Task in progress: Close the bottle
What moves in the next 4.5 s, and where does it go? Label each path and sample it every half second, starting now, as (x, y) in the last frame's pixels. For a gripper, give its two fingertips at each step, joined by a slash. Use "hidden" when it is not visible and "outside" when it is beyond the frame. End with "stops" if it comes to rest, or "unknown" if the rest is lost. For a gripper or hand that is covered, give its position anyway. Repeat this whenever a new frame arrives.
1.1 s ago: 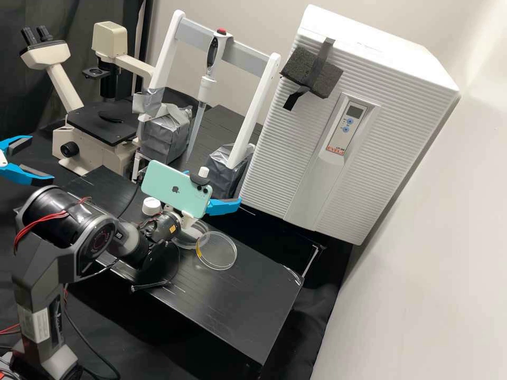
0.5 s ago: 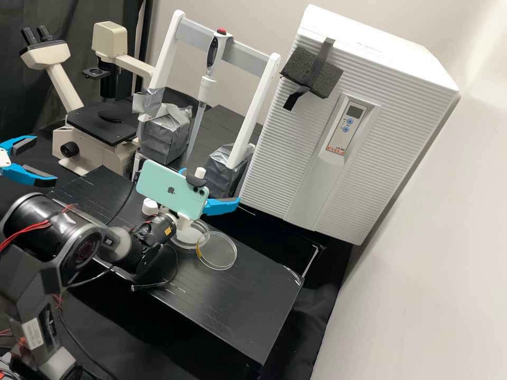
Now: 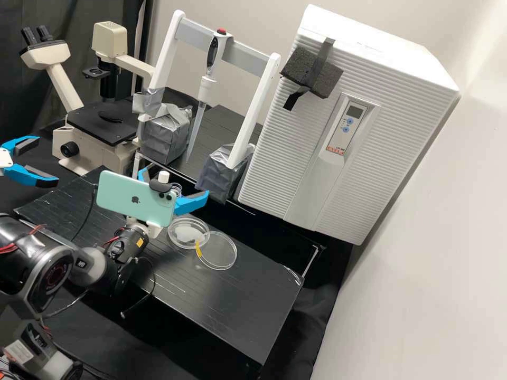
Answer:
robot's left gripper: (54, 181)/(32, 141) (56, 179)/(34, 139) (54, 180)/(34, 139) (53, 178)/(32, 137) (54, 175)/(32, 134) (54, 176)/(33, 134) (54, 176)/(33, 135) (53, 174)/(31, 132) (49, 163)/(21, 122) (49, 163)/(21, 122)
robot's right gripper: (210, 197)/(137, 171) (187, 209)/(110, 187) (174, 206)/(95, 188) (152, 200)/(133, 194) (156, 201)/(136, 196) (159, 203)/(140, 196) (161, 203)/(142, 197) (166, 175)/(146, 169) (179, 175)/(161, 169) (183, 182)/(166, 176)

